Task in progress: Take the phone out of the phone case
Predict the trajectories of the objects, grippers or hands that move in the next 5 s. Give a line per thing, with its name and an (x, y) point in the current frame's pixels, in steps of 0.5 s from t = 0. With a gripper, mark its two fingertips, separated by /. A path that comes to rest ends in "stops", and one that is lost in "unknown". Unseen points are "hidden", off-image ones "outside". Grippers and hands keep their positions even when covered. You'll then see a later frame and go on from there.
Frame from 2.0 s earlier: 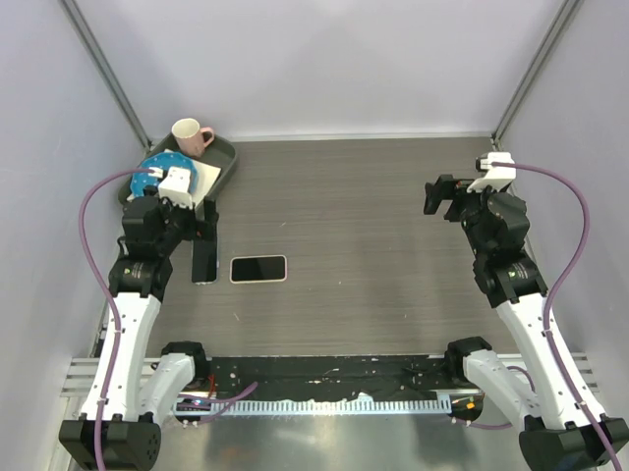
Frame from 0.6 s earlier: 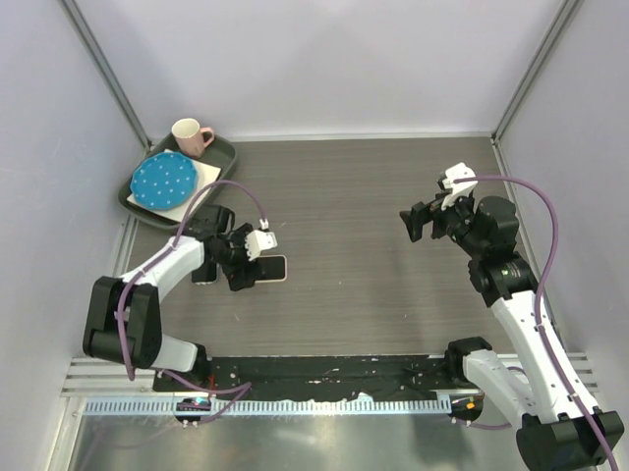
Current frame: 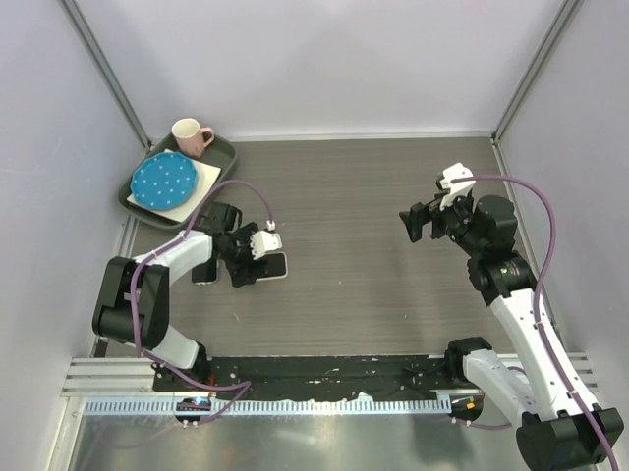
black-screened smartphone: (259, 267) (259, 266) (259, 266) (267, 269) (280, 274) (294, 267) (307, 259) (317, 256) (323, 259) stops
pale pink phone case: (259, 267) (259, 266) (259, 266) (267, 269) (280, 274) (294, 267) (307, 259) (317, 256) (323, 259) stops
robot's left gripper: (247, 252)/(253, 282) (251, 252)/(255, 282) (253, 257)/(255, 280) (259, 260)/(262, 283) (271, 264)/(273, 288) (286, 254)/(288, 280) (300, 253)/(302, 280) (308, 243)/(312, 270) (313, 247)/(316, 275) stops
robot's right gripper: (404, 213)/(436, 196) (403, 215)/(435, 197) (403, 215)/(434, 197) (390, 223)/(418, 204) (371, 238)/(392, 219) (362, 248)/(379, 231) (351, 255)/(366, 241) (346, 257)/(358, 247) (342, 260)/(351, 255) (336, 263)/(342, 260) (337, 262)/(338, 262)

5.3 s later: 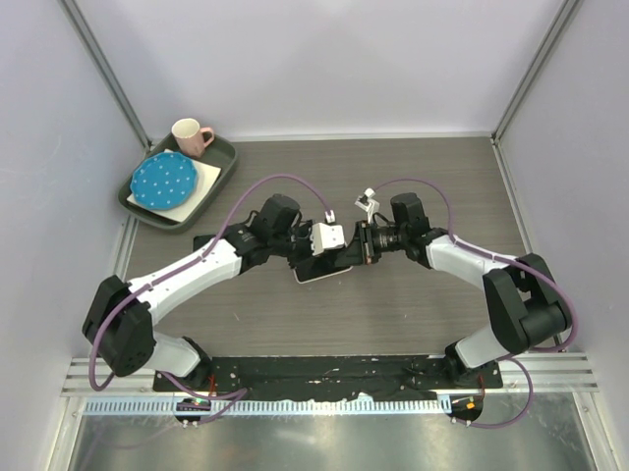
black-screened smartphone: (321, 264) (337, 257) (347, 253) (345, 243) (341, 233) (340, 231) (340, 230) (342, 228) (343, 226) stops
pale pink phone case: (321, 264) (337, 257) (347, 253) (345, 243) (341, 233) (340, 231) (340, 230) (342, 228) (343, 226) stops
robot's left gripper: (320, 252)/(321, 256) (310, 231)/(316, 252) (315, 240)/(319, 263) (327, 243)/(327, 261) (329, 240)/(330, 250) (331, 235)/(331, 239) (330, 236)/(330, 241) (327, 233)/(327, 237) (327, 227)/(328, 235) (329, 223)/(331, 230) (330, 220)/(332, 228)
robot's right gripper: (337, 263)/(338, 263) (352, 254)/(353, 253) (369, 257)/(370, 254) (364, 248)/(365, 245) (358, 237)/(359, 235) (359, 232)/(359, 230) (358, 233)/(359, 231) (362, 231)/(362, 229) (362, 229)/(363, 227) (361, 228)/(362, 226) (359, 225)/(359, 224)

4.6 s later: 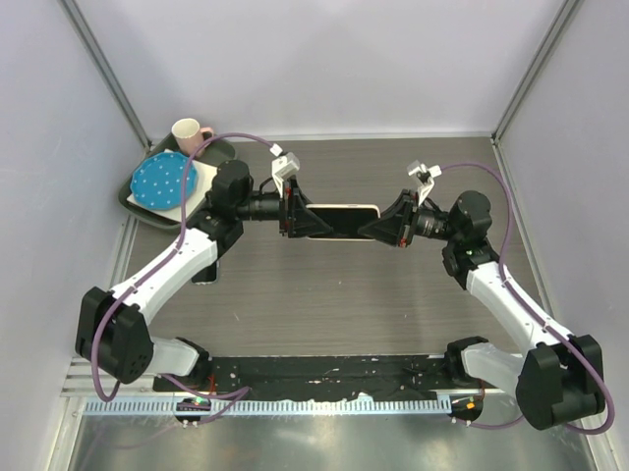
black-screened smartphone: (343, 222) (340, 222) (339, 223) (339, 228) (337, 214) (335, 209) (331, 221) (326, 223) (317, 216) (316, 221) (319, 231)
pale pink phone case: (343, 222) (340, 222) (339, 223) (339, 228) (337, 214) (335, 209) (331, 221) (326, 223) (317, 216) (316, 221) (319, 231)
robot's left gripper: (329, 221)/(331, 229) (331, 221)/(332, 228) (331, 225)/(332, 230) (332, 232)/(332, 235) (326, 226)/(326, 229) (328, 213)/(328, 214) (322, 226)/(323, 228) (315, 222)/(316, 224) (310, 220)/(310, 222) (309, 225)/(309, 227) (311, 235)/(311, 238)
robot's right gripper: (361, 227)/(361, 225) (358, 225)/(359, 224) (357, 226)/(357, 225) (358, 232)/(361, 222) (365, 240)/(367, 223) (368, 233)/(369, 214) (373, 216)/(377, 198) (372, 213)/(376, 201) (372, 192)/(373, 185) (358, 197)/(357, 189) (351, 198)/(349, 192)

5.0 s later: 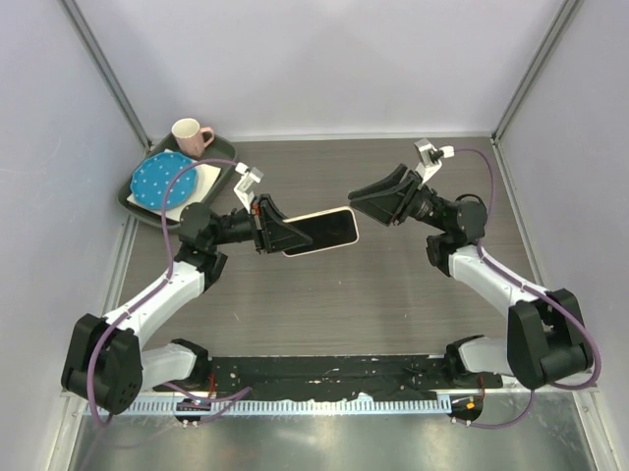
black-screened smartphone: (319, 232) (319, 232) (318, 231) (318, 231) (319, 231) (322, 231) (323, 232) (323, 240) (323, 247) (322, 253) (323, 239)
pale pink phone case: (319, 232) (319, 232) (318, 231) (318, 231) (319, 231) (322, 231) (323, 232) (323, 240) (323, 247) (322, 252) (323, 238)
robot's left gripper: (311, 235)/(311, 237) (311, 235)/(311, 237) (311, 234)/(310, 237) (311, 234)/(310, 237) (311, 235)/(311, 238) (314, 236)/(313, 240) (315, 240)/(314, 243) (316, 239)/(314, 244) (317, 250)/(315, 255) (313, 249)/(311, 253) (314, 236)/(313, 241)
robot's right gripper: (352, 200)/(350, 193) (353, 204)/(352, 196) (352, 204)/(351, 196) (350, 208)/(348, 202) (348, 208)/(348, 206) (352, 211)/(351, 210) (353, 212)/(352, 211) (354, 211)/(352, 210) (354, 217)/(350, 214) stops

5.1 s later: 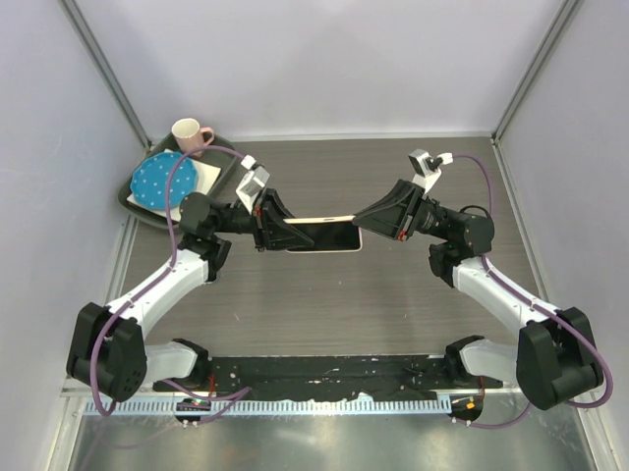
black-screened smartphone: (323, 235) (323, 233) (321, 231) (320, 229) (319, 230) (318, 236) (316, 246) (318, 250) (319, 245) (315, 233) (315, 227)
pale pink phone case: (323, 234) (323, 232) (321, 230) (320, 228) (319, 229) (318, 235) (316, 245) (318, 250) (319, 245) (315, 233) (315, 227)
robot's left gripper: (314, 236)/(313, 240) (314, 235)/(313, 240) (314, 234)/(312, 239) (313, 232)/(312, 237) (312, 234)/(311, 238) (311, 239)/(309, 244) (309, 247)/(307, 252) (317, 258)/(314, 263) (310, 246)/(308, 251) (307, 233)/(306, 238) (307, 230)/(307, 234)
robot's right gripper: (353, 218)/(351, 216) (353, 216)/(351, 215) (351, 212)/(348, 212) (348, 206)/(345, 206) (347, 208)/(345, 208) (345, 215)/(342, 216) (342, 226)/(339, 226) (329, 230)/(329, 230) (344, 227)/(340, 221) (363, 216)/(361, 207) (368, 230)/(368, 217)

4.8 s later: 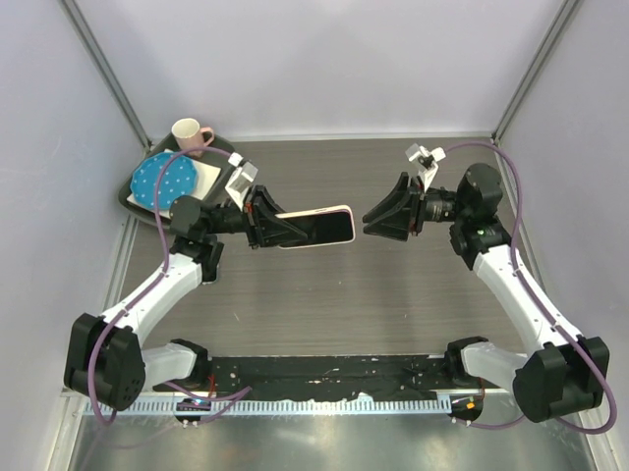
black-screened smartphone: (314, 227) (315, 228) (315, 229) (314, 229) (314, 229) (314, 232) (317, 238) (322, 245) (323, 245) (321, 239) (322, 239)
pale pink phone case: (314, 227) (315, 227) (315, 228) (314, 229) (314, 229) (314, 232) (317, 238) (322, 245) (323, 245) (321, 238) (322, 238)
robot's left gripper: (307, 229)/(306, 233) (308, 230)/(307, 234) (308, 231)/(308, 235) (307, 231)/(307, 235) (307, 233)/(306, 236) (308, 235)/(307, 238) (310, 241)/(309, 244) (314, 248)/(313, 251) (315, 246)/(314, 250) (314, 240)/(313, 244) (314, 240)/(313, 244)
robot's right gripper: (365, 228)/(364, 218) (366, 255)/(365, 239) (352, 251)/(351, 241) (350, 246)/(349, 240) (348, 244)/(348, 239) (349, 247)/(348, 244) (352, 255)/(351, 251) (357, 264)/(356, 261) (358, 265)/(354, 249) (352, 267)/(349, 255) (350, 261)/(349, 254)

